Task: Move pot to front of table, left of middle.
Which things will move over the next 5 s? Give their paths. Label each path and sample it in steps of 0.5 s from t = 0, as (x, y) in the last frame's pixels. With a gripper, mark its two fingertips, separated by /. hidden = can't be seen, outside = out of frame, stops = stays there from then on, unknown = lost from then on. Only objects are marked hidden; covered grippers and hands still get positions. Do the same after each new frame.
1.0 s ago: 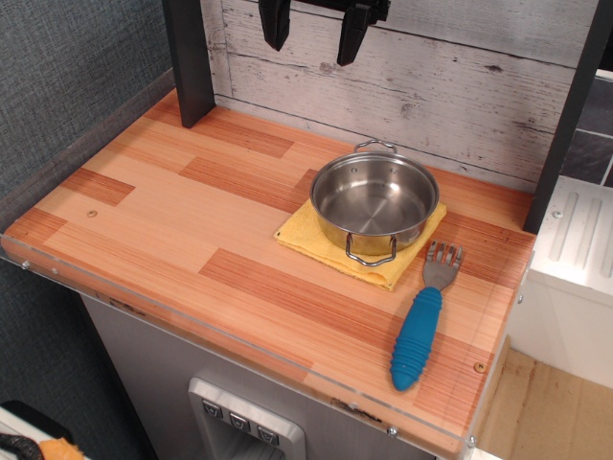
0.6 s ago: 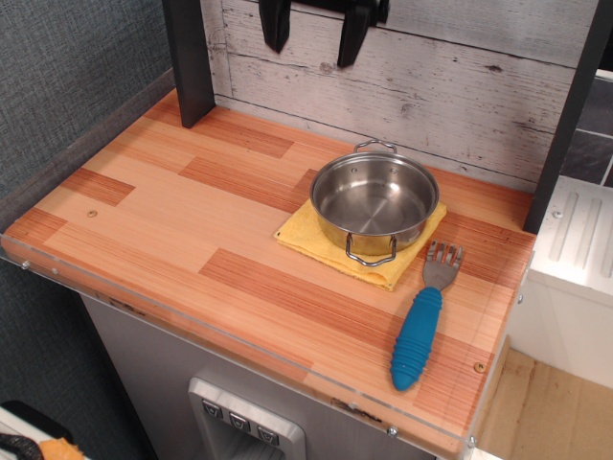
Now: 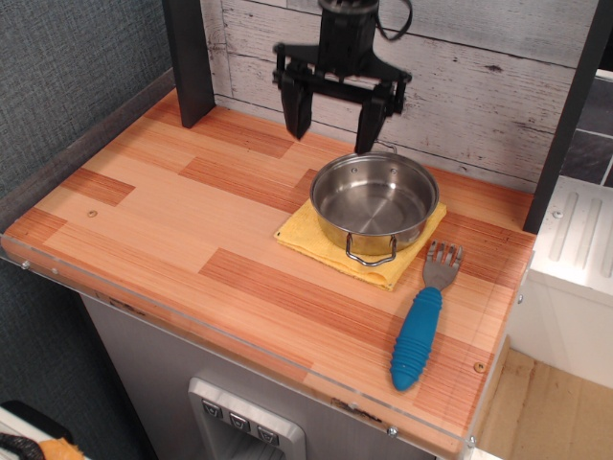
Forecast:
steel pot: (374, 203) (374, 203) (374, 203) (375, 205) (381, 212) (367, 195) (352, 179) (296, 208) (239, 238) (211, 251) (203, 254)
black robot gripper: (298, 138)/(362, 154) (302, 174)/(364, 191) (285, 203)/(347, 220) (294, 216)/(339, 228) (314, 216)/(329, 218) (297, 202)/(313, 204) (281, 189)/(298, 190) (226, 228)/(244, 226) (172, 268)/(190, 262) (141, 285)/(168, 276) (125, 287)/(167, 275)

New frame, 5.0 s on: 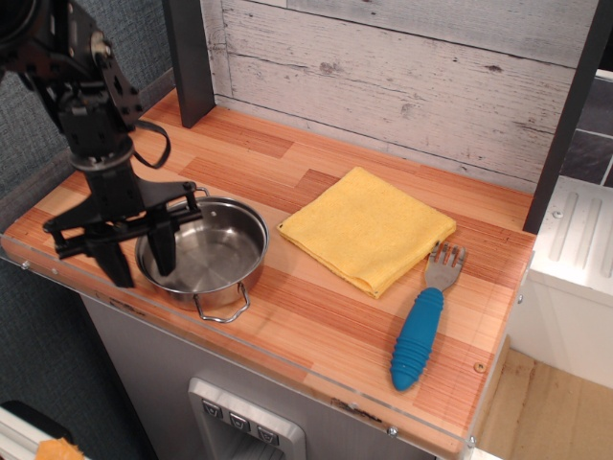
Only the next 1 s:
black robot gripper: (125, 287)/(167, 275) (102, 271)/(180, 256) (193, 182)/(274, 185)

